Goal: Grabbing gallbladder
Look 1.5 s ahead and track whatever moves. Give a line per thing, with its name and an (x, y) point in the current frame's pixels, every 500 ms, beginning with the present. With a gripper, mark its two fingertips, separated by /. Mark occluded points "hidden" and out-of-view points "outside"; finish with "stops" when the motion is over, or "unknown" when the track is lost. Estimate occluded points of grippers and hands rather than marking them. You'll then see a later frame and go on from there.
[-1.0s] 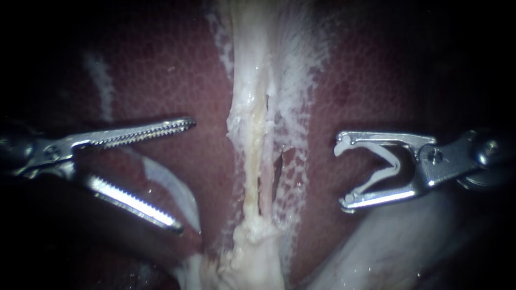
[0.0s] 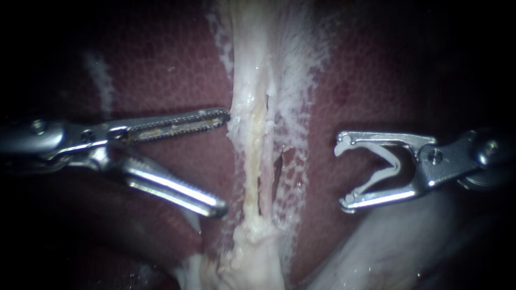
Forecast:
left gripper: (229, 114)/(225, 212) (228, 107)/(227, 196) (233, 103)/(238, 186) (241, 108)/(250, 160)

